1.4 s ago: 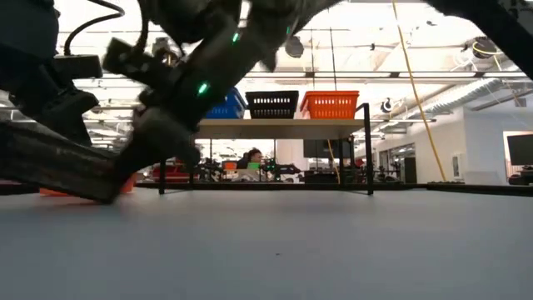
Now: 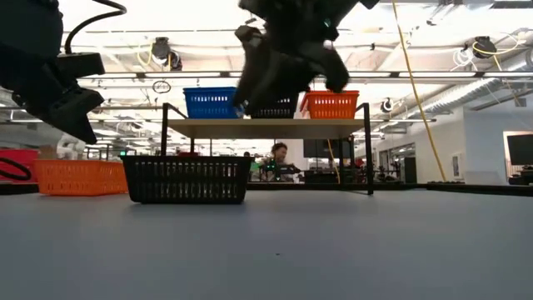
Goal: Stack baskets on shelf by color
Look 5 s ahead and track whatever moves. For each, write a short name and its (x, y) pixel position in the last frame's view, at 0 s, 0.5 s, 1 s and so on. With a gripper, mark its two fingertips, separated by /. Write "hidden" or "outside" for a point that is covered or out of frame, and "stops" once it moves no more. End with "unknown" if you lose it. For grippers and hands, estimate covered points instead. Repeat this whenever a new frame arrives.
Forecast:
black plastic basket: (188, 179) (191, 178) (194, 177) (201, 151) (202, 72) (232, 26) (263, 57) (271, 77) (272, 84) (274, 94) (276, 94)
robot's right gripper: (244, 119)/(235, 110) (254, 163)/(243, 152) (251, 186)/(240, 175) (239, 167)/(238, 166) (215, 34)/(215, 34) (243, 19)/(243, 19) (270, 71)/(270, 70) (275, 78)/(276, 78) (276, 79)/(276, 78) (281, 80)/(283, 76) (267, 65)/(270, 61)

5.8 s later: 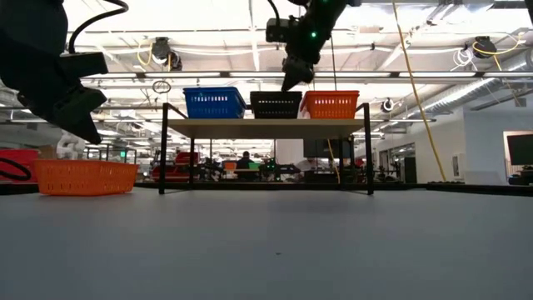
orange plastic basket: (87, 178) (87, 178) (87, 178) (87, 178) (87, 178) (87, 178) (88, 177) (98, 172) (107, 167) (115, 163) (111, 166)
robot's left gripper: (98, 143)/(100, 144) (98, 143)/(100, 144) (98, 143)/(100, 144) (106, 120)/(107, 121) (102, 78)/(103, 78) (105, 72)/(106, 72) (107, 68)/(109, 67) (110, 62)/(112, 62) (110, 64)/(112, 64) (110, 67)/(111, 67) (109, 70)/(110, 69)
robot's right gripper: (284, 91)/(286, 86) (265, 62)/(268, 57) (230, 34)/(231, 37) (167, 22)/(172, 29) (94, 92)/(106, 95) (87, 119)/(100, 118) (77, 105)/(93, 106) (83, 137)/(103, 135) (91, 162)/(106, 159) (99, 182)/(106, 179) (90, 163)/(95, 163)

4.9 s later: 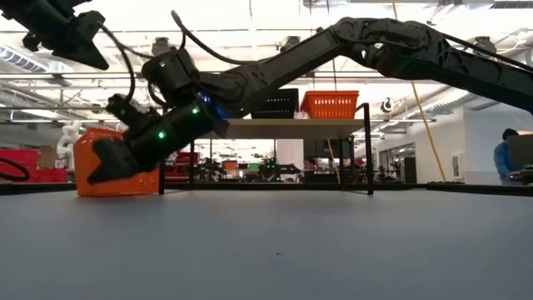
orange plastic basket: (117, 163) (89, 178) (92, 178) (92, 178) (92, 178) (93, 178) (94, 178) (95, 178) (99, 178) stops
robot's left gripper: (109, 69)/(110, 69) (109, 69)/(110, 69) (106, 76)/(108, 76) (110, 102)/(112, 102) (91, 163)/(92, 163) (127, 155)/(127, 155) (141, 109)/(142, 109) (112, 151)/(113, 151) (104, 165)/(108, 166) (96, 180)/(96, 180) (118, 140)/(118, 140)
robot's right gripper: (94, 175)/(98, 174) (93, 175)/(103, 176) (84, 159)/(97, 159) (88, 124)/(103, 124) (98, 165)/(111, 160) (105, 142)/(117, 138) (81, 132)/(96, 129) (88, 161)/(104, 156) (88, 143)/(103, 139) (114, 102)/(125, 101) (226, 73)/(232, 81)

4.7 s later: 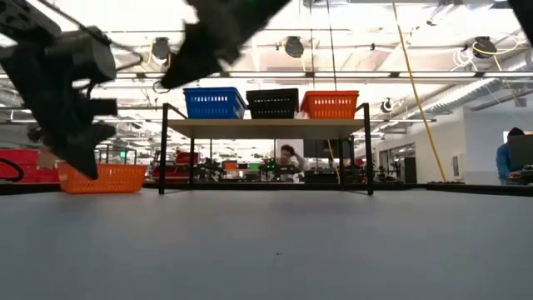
orange plastic basket: (102, 178) (102, 178) (104, 178) (107, 178) (126, 142) (148, 98) (162, 114) (204, 111) (240, 55) (277, 0) (304, 41)
robot's left gripper: (97, 179)/(97, 179) (121, 140)/(124, 140) (100, 168)/(109, 171) (109, 177)/(110, 177) (80, 163)/(80, 162) (94, 89)/(93, 88) (104, 111)/(101, 111) (154, 110)/(145, 109) (147, 142)/(132, 139) (154, 135)/(144, 127) (157, 136)/(153, 130)
robot's right gripper: (164, 87)/(171, 88) (251, 70)/(256, 81) (260, 66)/(264, 76) (260, 65)/(264, 76) (268, 88)/(270, 95) (243, 87)/(242, 91) (224, 67)/(215, 76) (229, 102)/(227, 104) (285, 48)/(285, 48) outside (322, 30)/(322, 30)

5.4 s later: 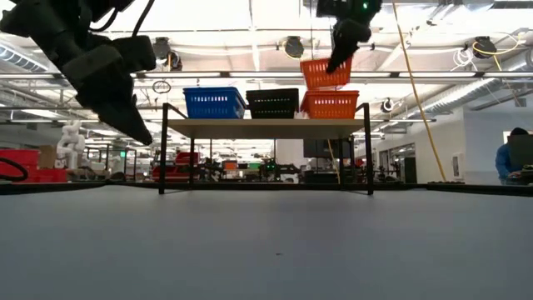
orange plastic basket: (326, 73) (329, 91) (331, 101) stops
robot's left gripper: (151, 142)/(150, 139) (144, 148)/(144, 146) (143, 148)/(144, 146) (95, 158)/(99, 163) (102, 152)/(110, 157) (103, 151)/(112, 157) (88, 159)/(96, 167) (94, 168)/(104, 174) (100, 168)/(110, 173) (108, 166)/(118, 171) (124, 161)/(133, 166)
robot's right gripper: (330, 75)/(330, 75) (336, 95)/(336, 95) (333, 80)/(332, 80) (261, 12)/(257, 22) outside outside outside outside outside outside outside

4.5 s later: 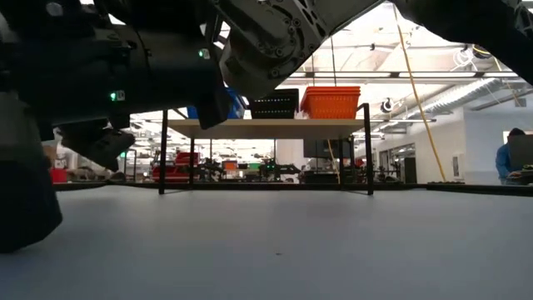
blue plastic basket: hidden hidden hidden hidden (8, 129) (8, 129) (8, 129) (19, 127) (46, 121) (160, 100) (258, 103)
robot's left gripper: (108, 166)/(118, 171) (124, 161)/(133, 166) (123, 161)/(132, 166) (120, 162)/(128, 168) (115, 163)/(124, 169) (115, 164)/(124, 169) (116, 163)/(125, 169) (118, 161)/(128, 166) (111, 166)/(120, 171) (104, 168)/(114, 173) (171, 140)/(171, 142)
robot's right gripper: outside outside outside outside (45, 145)/(45, 145) (30, 151)/(33, 137) outside outside (4, 67)/(4, 65) (183, 77)/(183, 77) (269, 79)/(269, 79)

